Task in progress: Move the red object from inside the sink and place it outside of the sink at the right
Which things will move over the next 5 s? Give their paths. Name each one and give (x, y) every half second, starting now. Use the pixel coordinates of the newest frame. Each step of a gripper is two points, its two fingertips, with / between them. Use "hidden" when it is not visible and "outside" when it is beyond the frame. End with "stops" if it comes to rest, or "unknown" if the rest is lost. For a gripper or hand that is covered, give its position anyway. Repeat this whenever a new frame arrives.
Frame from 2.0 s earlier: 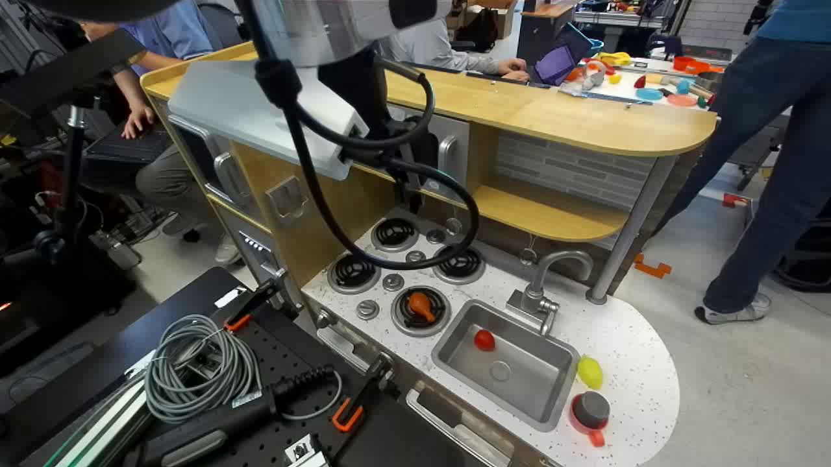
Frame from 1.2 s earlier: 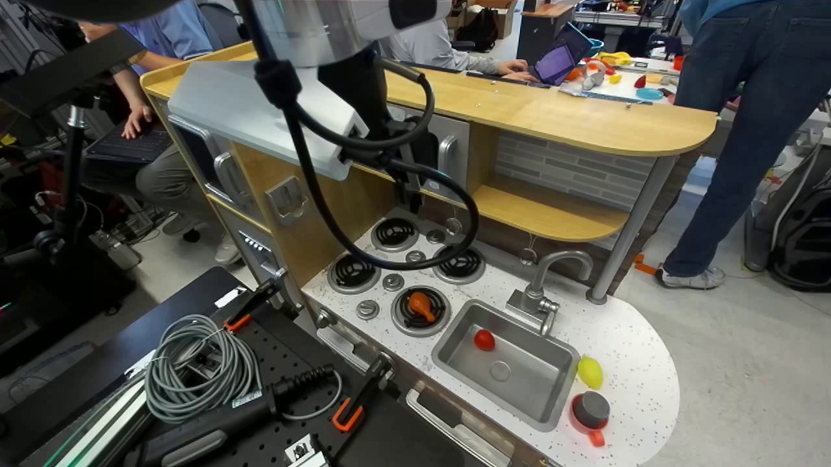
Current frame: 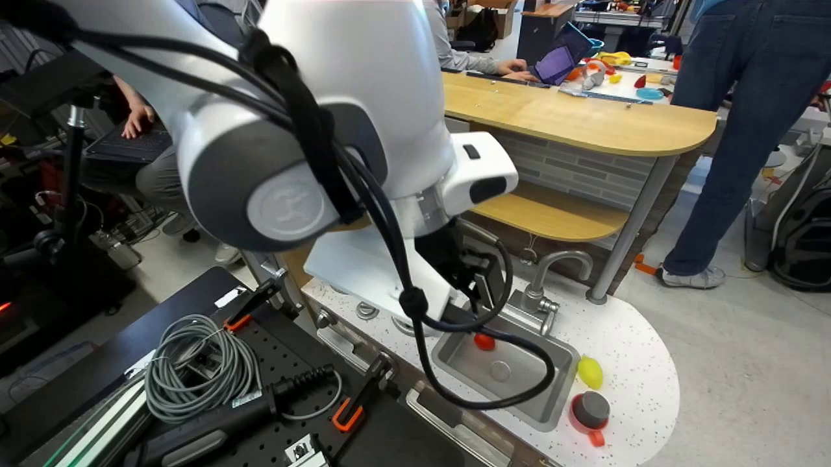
gripper: (477, 305)/(418, 282) (501, 365)/(448, 342) (513, 398)/(466, 376) (525, 389)/(480, 371) (521, 364)/(480, 350) (512, 353)/(474, 338) (511, 348)/(474, 332) (514, 345)/(478, 329) (520, 365)/(483, 346) (516, 370)/(480, 351) (517, 364)/(488, 350)

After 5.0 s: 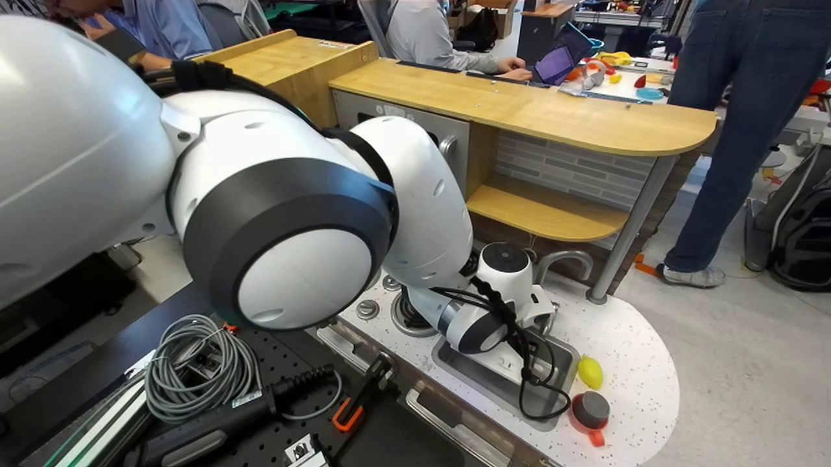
gripper: (517, 364)/(488, 350) (511, 357)/(503, 354) (523, 359)/(519, 358) (542, 346)/(537, 344) (601, 386)/(596, 384) (653, 419)/(647, 415) (654, 424)/(649, 420) (646, 419)/(642, 415) (631, 422)/(627, 418) (637, 420)/(621, 402) (661, 416)/(621, 375)

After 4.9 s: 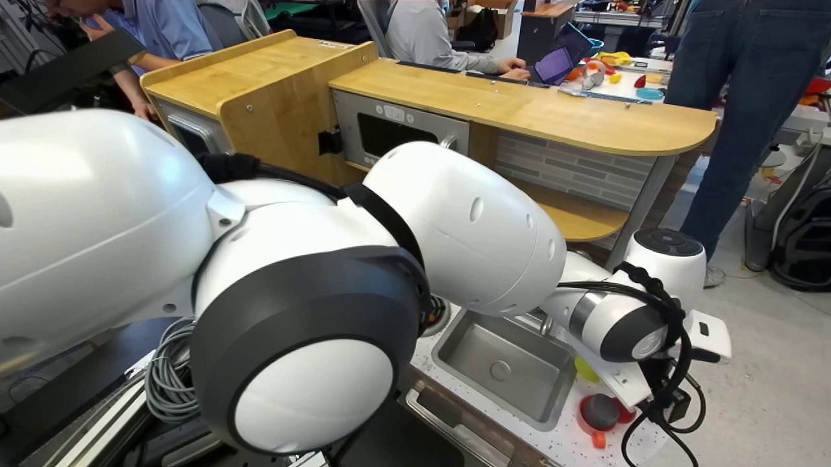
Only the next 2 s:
red toy fruit: (623, 410) (637, 413) (652, 426) stops
gripper: (655, 418)/(620, 382) (671, 410)/(628, 368) (687, 391)/(634, 351) (673, 379)/(612, 341) (612, 372)/(552, 339)

